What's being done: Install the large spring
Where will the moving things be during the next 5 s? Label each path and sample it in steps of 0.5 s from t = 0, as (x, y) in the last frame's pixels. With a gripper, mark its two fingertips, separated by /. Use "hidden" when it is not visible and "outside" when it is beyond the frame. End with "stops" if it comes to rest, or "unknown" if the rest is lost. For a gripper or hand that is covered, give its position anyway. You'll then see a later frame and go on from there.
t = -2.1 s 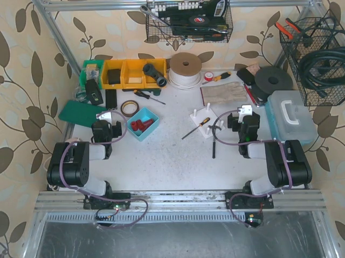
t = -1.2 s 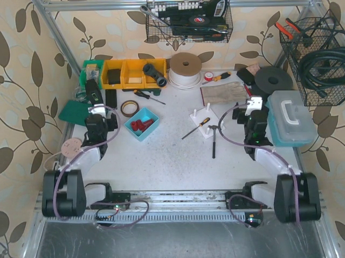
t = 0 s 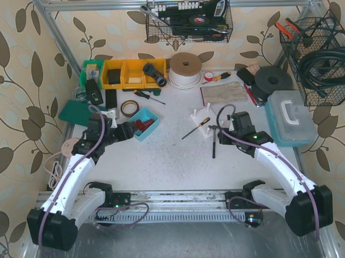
black-handled claw hammer: (214, 139) (214, 139) (214, 139) (215, 140) (216, 140) hidden hidden (241, 117) stops
robot's left gripper: (126, 129)/(136, 126) (147, 131)/(161, 135) (139, 130)/(154, 136) (138, 129)/(153, 135) (136, 128)/(152, 134) (136, 129)/(152, 134) (137, 130)/(152, 135) (138, 130)/(153, 135) (138, 130)/(153, 135) (140, 132)/(155, 138) (141, 132)/(156, 138)
robot's right gripper: (219, 134)/(229, 135) (215, 135)/(221, 135) (214, 137)/(219, 137) (213, 139)/(216, 140) (215, 137)/(217, 137) (227, 123)/(229, 123) (241, 113)/(243, 113) (241, 118)/(243, 117) (242, 116)/(248, 114) (225, 112)/(238, 112) (213, 114)/(220, 116)

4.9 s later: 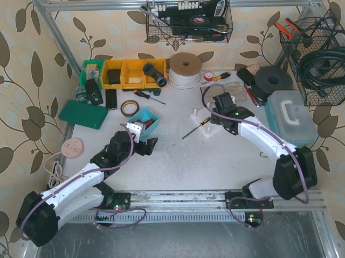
file with black and yellow handle: (197, 127) (197, 127) (197, 127) (197, 127) (199, 128) (212, 124) (226, 120) (233, 119) (231, 121) (226, 124) hidden
robot's left gripper: (141, 132)/(157, 139) (140, 130)/(156, 137) (140, 130)/(156, 136) (139, 130)/(155, 136) (138, 129)/(155, 136) (139, 130)/(155, 136) (142, 133)/(157, 140) (138, 132)/(154, 138) (133, 131)/(148, 135) (129, 130)/(143, 132) (131, 122)/(142, 123)
robot's right gripper: (215, 115)/(223, 116) (208, 114)/(214, 117) (206, 116)/(212, 120) (205, 116)/(210, 120) (206, 118)/(208, 120) (206, 107)/(208, 109) (218, 101)/(221, 101) (236, 104)/(239, 103) (232, 107)/(237, 106) (227, 98)/(241, 97) (209, 115)/(230, 113)

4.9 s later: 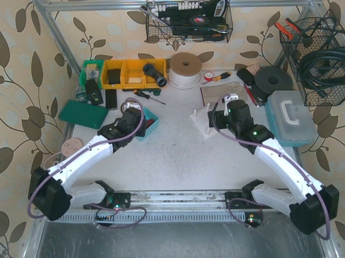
robot's left gripper: (132, 122)/(143, 123) (127, 124)/(138, 124) (130, 126)/(140, 127) (130, 126)/(140, 126) (132, 124)/(141, 125) (132, 124)/(138, 124) (131, 123)/(138, 123) (131, 121)/(137, 120) (130, 119)/(136, 119) (134, 108)/(140, 108) (154, 115)/(160, 117)
robot's right gripper: (209, 113)/(231, 111) (210, 115)/(231, 114) (209, 115)/(230, 113) (208, 115)/(229, 114) (208, 116)/(228, 114) (208, 116)/(228, 114) (208, 117)/(228, 114) (208, 117)/(228, 114) (207, 117)/(227, 115) (196, 119)/(212, 113) (180, 126)/(191, 114)

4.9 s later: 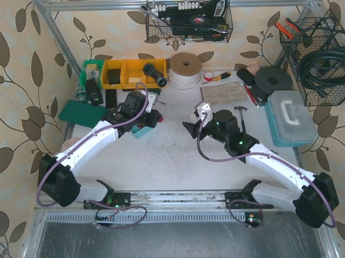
large red spring: (159, 118) (165, 119) (170, 114) (172, 114) (183, 109) (194, 107) (203, 105) (212, 103) (212, 102) (212, 102) (217, 108)
robot's left gripper: (154, 114)/(160, 116) (161, 116)/(167, 117) (165, 113)/(170, 113) (169, 113)/(173, 113) (167, 114)/(174, 114) (133, 109)/(151, 111) (133, 123)/(150, 127) stops
robot's right gripper: (183, 123)/(195, 113) (171, 132)/(179, 117) (167, 125)/(176, 112) (172, 119)/(177, 110) (175, 121)/(178, 115) (200, 118)/(205, 115) (212, 107)/(218, 106) (210, 105)/(215, 104) (209, 105)/(214, 104) (209, 104)/(214, 103) (212, 109)/(217, 108)

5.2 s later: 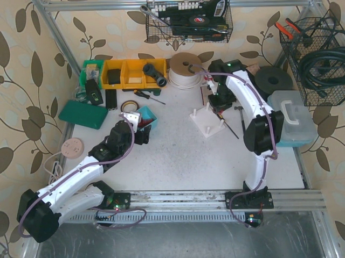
large red spring: (220, 110) (226, 114) (226, 116) (224, 117) (221, 121) (221, 122) hidden hidden hidden hidden hidden
robot's left gripper: (132, 121)/(150, 126) (132, 121)/(150, 126) (132, 121)/(150, 126) (132, 121)/(150, 126) (131, 121)/(150, 126) (129, 119)/(140, 120) (129, 117)/(138, 117) (133, 118)/(142, 118) (136, 118)/(143, 118) (138, 119)/(143, 119) (141, 117)/(147, 118)
robot's right gripper: (216, 112)/(222, 111) (223, 118)/(228, 116) (223, 120)/(228, 118) (221, 120)/(227, 119) (219, 116)/(226, 113) (210, 116)/(230, 112) (208, 116)/(228, 115) (207, 114)/(226, 112) stops

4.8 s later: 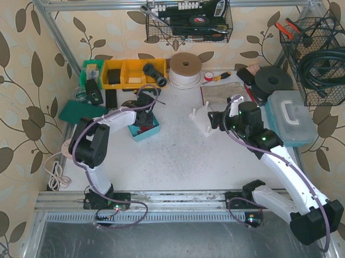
red spring: (143, 127) hidden hidden hidden (182, 125) (186, 121) (193, 115) (200, 108) (208, 102) hidden hidden
robot's left gripper: (142, 122)/(147, 122) (142, 109)/(148, 110) (171, 122)/(175, 127) (180, 123)/(182, 129) (182, 123)/(184, 129) (176, 116)/(183, 128) (147, 114)/(161, 122) (142, 124)/(156, 133) (142, 121)/(157, 130) (143, 121)/(157, 130) (137, 121)/(154, 129)
robot's right gripper: (209, 113)/(229, 111) (205, 115)/(224, 113) (190, 112)/(198, 109) (181, 124)/(188, 121) (175, 127)/(182, 125) (180, 124)/(184, 123) (198, 101)/(203, 99) (210, 97)/(215, 95) (206, 100)/(211, 98) (205, 102)/(210, 101) (203, 99)/(214, 96)

